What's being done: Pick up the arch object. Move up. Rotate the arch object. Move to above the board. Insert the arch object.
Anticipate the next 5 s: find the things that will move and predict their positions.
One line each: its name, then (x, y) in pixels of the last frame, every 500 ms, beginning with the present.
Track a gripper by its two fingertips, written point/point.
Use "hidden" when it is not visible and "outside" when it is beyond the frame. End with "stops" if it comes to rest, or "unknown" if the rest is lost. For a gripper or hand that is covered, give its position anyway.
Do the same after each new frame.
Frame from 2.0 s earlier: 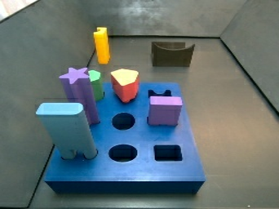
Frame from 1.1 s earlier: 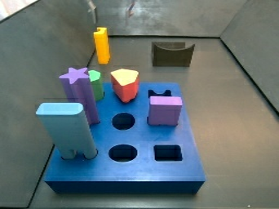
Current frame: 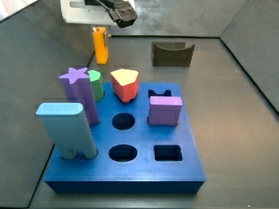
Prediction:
yellow arch block: (101, 46) (101, 45) (100, 44) (102, 37) (105, 25) (113, 10) (115, 1) stops
gripper: (110, 46)/(98, 46) (110, 44)/(99, 44) (110, 46)/(98, 45) (109, 37)/(97, 36) (114, 25)/(101, 25) (124, 10)/(110, 9) outside outside outside outside outside

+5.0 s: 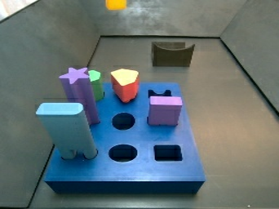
yellow arch block: (116, 0) (116, 0) (116, 3) (117, 13) (118, 27) (119, 38) (119, 46) stops
gripper: outside outside outside (118, 16)/(119, 12) (119, 31)/(119, 26) (120, 43)/(120, 37) (120, 53)/(121, 41) (120, 40)/(121, 29) (119, 26)/(118, 17) (124, 27)/(113, 18) (129, 26)/(109, 19)

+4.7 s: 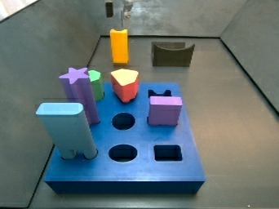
yellow arch block: (119, 46) (119, 46) (119, 46) (119, 46) (119, 46) (119, 46) (111, 34) (103, 18) (96, 4) hidden hidden
gripper: (126, 27)/(112, 19) (130, 25)/(108, 20) (132, 24)/(105, 21) (133, 25)/(104, 24) (132, 37)/(105, 36) (127, 46)/(112, 45) (118, 37)/(106, 37) (109, 17)/(97, 16) outside outside outside

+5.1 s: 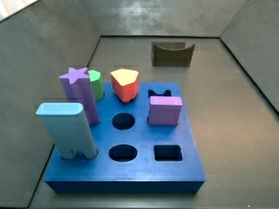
yellow arch block: hidden hidden hidden (143, 0) (147, 15) (154, 40) (162, 64) (163, 70) (162, 71) (160, 77) (159, 83)
gripper: outside outside outside outside outside (170, 32)/(149, 30) (175, 66)/(155, 65) (173, 72)/(154, 70) (173, 73)/(154, 72) (177, 73)/(158, 73) (168, 83)/(150, 83)

